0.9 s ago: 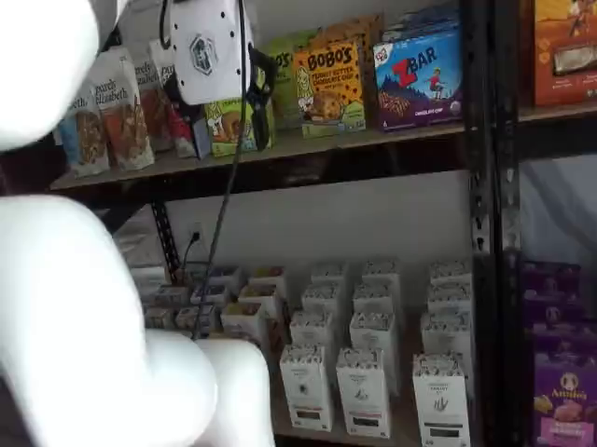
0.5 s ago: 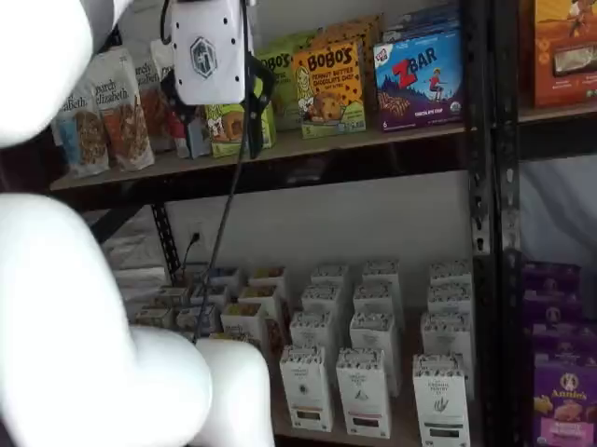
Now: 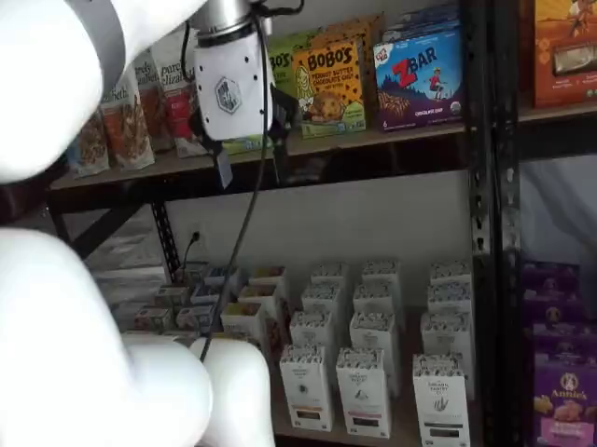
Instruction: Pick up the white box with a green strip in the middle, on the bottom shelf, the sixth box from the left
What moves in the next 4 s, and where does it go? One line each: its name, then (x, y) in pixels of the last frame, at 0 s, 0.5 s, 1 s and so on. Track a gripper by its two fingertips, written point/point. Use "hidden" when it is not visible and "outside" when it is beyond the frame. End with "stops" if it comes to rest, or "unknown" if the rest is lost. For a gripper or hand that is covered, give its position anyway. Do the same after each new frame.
gripper: (229, 176)/(281, 171) (262, 227)/(311, 222) (283, 284)/(330, 281) (292, 319)/(337, 317) (303, 348)/(346, 347) (328, 373)/(370, 372) (358, 380)/(400, 380) (383, 378)/(423, 379) (391, 369)/(430, 370)

